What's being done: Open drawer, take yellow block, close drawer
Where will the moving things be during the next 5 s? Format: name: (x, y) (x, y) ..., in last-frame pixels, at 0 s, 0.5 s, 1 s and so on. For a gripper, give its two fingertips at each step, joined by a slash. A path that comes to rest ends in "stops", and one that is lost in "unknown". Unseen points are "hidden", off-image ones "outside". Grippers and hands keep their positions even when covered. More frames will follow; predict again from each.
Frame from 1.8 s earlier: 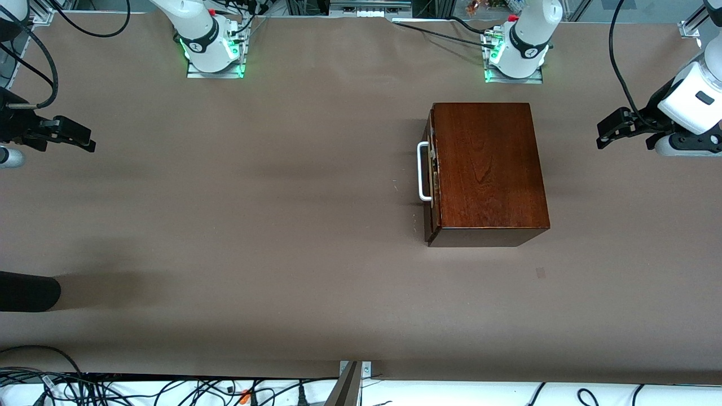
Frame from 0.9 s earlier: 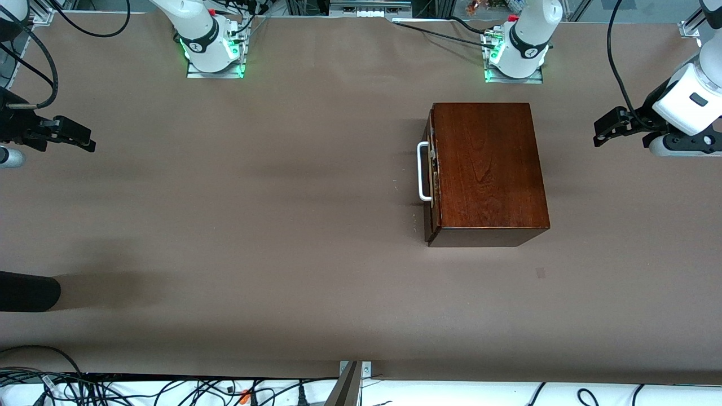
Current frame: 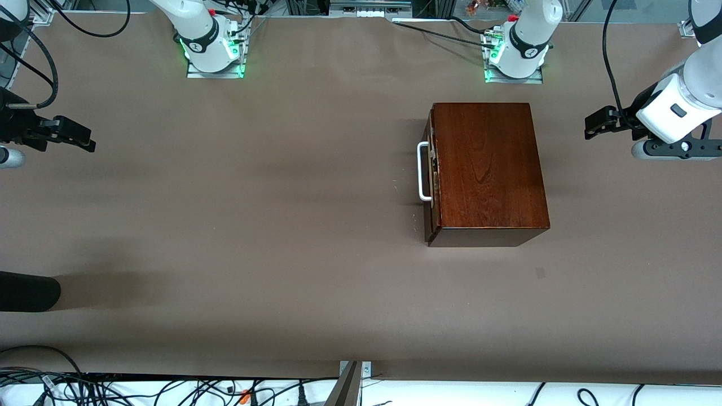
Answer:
wooden drawer with white handle: (476, 175) (476, 175) (476, 175) (476, 175) (476, 175) (476, 175) (476, 175) (470, 175) (462, 175) (448, 175) (437, 175)
yellow block: hidden hidden hidden hidden hidden hidden hidden hidden (429, 138) (419, 138) (408, 138)
robot's left gripper: (588, 134)/(632, 135) (552, 143)/(596, 148) (441, 171)/(480, 180) (389, 167)/(424, 171) (391, 163)/(423, 167) (390, 165)/(422, 169) (391, 169)/(422, 172) (384, 172)/(415, 173) (375, 174)/(405, 174) (361, 175)/(392, 175) (354, 175)/(385, 175)

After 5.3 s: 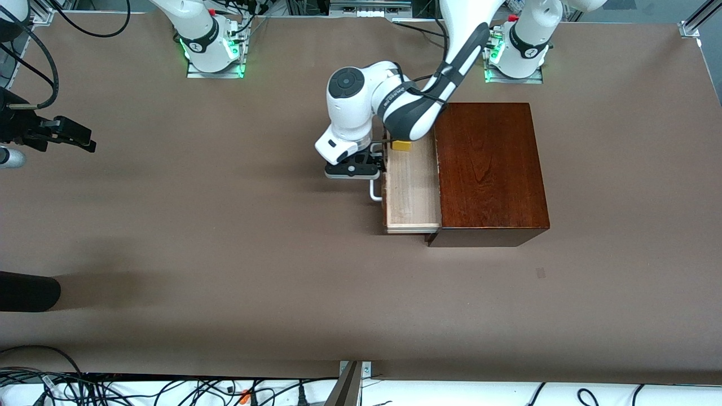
robot's left gripper: (342, 173)/(373, 174) (340, 173)/(371, 173) (345, 170)/(377, 169) (387, 167)/(424, 168) (476, 163)/(521, 168) (559, 165)/(606, 174) (611, 154)/(659, 157) (611, 141)/(659, 144) stops
robot's right gripper: (48, 147)/(92, 148) (47, 147)/(92, 148) (47, 147)/(92, 148) (50, 148)/(95, 148) (91, 143)/(133, 149) (195, 109)/(228, 132) (301, 88)/(315, 121) (361, 90)/(362, 123) (395, 105)/(390, 136) (399, 121)/(396, 151) (401, 124)/(399, 153)

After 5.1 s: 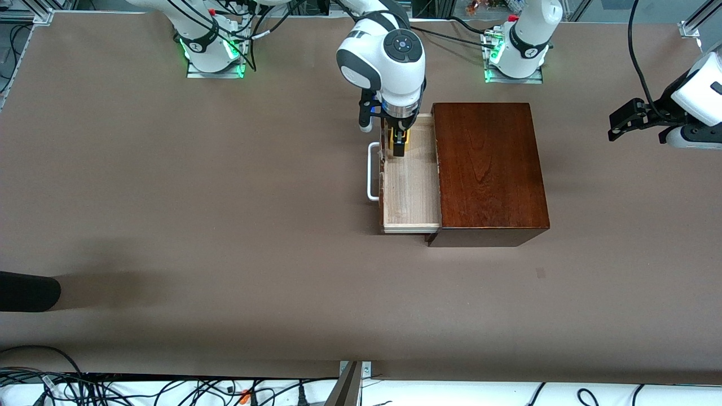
yellow block: (399, 138) (399, 138) (397, 129) (392, 120) (327, 145) (239, 191) (233, 218) (230, 245) (228, 267) stops
robot's left gripper: (611, 137)/(659, 139) (611, 137)/(659, 139) (611, 137)/(659, 139) (611, 137)/(659, 139) (612, 137)/(659, 139) (607, 137)/(654, 140) (546, 146)/(588, 158) (439, 130)/(468, 157) (363, 136)/(374, 169) (349, 141)/(349, 172) (353, 145)/(351, 175)
robot's right gripper: (401, 125)/(399, 154) (400, 127)/(399, 154) (401, 133)/(400, 150) (394, 113)/(395, 131) (327, 136)/(336, 155) (228, 185)/(245, 199) (193, 232)/(213, 237) (207, 262)/(225, 263) (218, 268)/(236, 268) (206, 268)/(238, 268) (176, 242)/(211, 241)

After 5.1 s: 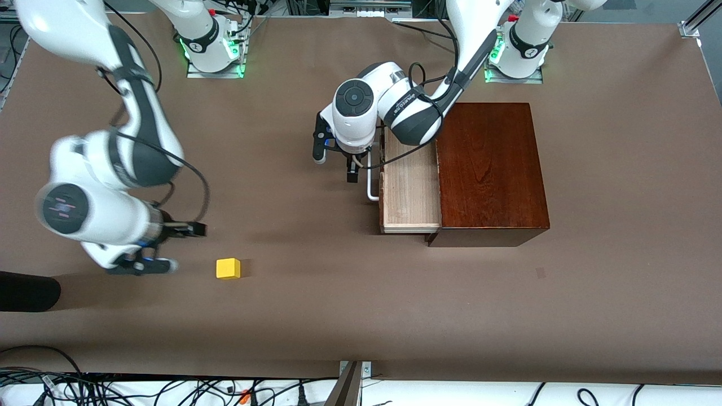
wooden drawer with white handle: (428, 175) (429, 175) (445, 175) (459, 175) (471, 175) (478, 175) stops
robot's left gripper: (356, 146)/(353, 176) (368, 145)/(366, 175) (386, 147)/(385, 177) (399, 147)/(400, 178) (416, 158)/(417, 189) (417, 161)/(419, 192) (408, 134)/(417, 167) (452, 130)/(482, 158) (539, 162)/(584, 179) (609, 158)/(657, 159) (616, 148)/(664, 149)
robot's right gripper: (164, 234)/(200, 234) (97, 192)/(139, 194) (47, 138)/(93, 142) (48, 129)/(95, 131) (49, 134)/(95, 139) (51, 137)/(96, 141) (49, 137)/(95, 141) (58, 137)/(102, 141) stops

